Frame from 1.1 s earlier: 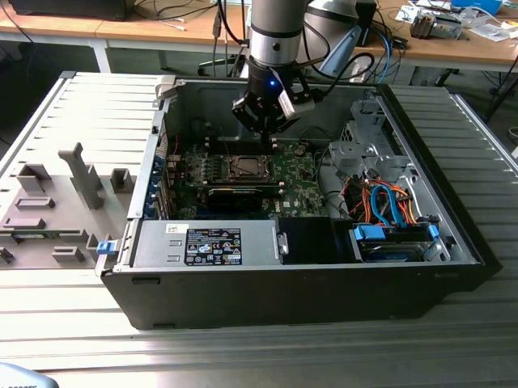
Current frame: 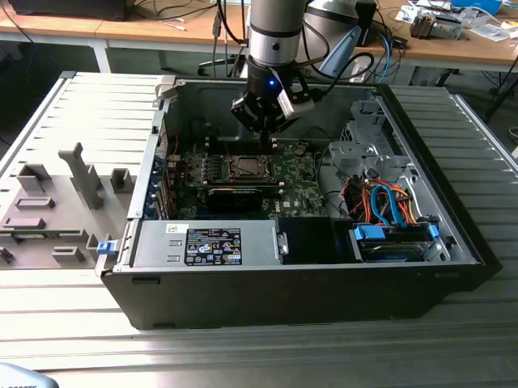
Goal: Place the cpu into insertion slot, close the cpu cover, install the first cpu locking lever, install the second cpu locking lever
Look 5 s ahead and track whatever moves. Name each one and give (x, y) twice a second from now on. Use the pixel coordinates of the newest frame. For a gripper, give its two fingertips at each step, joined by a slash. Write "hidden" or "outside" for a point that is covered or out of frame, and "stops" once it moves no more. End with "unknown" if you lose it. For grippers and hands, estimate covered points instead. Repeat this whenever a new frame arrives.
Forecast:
gripper: (264, 149)/(263, 149) (263, 149)/(262, 149) (261, 149)/(260, 149) (260, 149)/(260, 149) (258, 149)/(257, 149) (256, 149)/(256, 149) stops

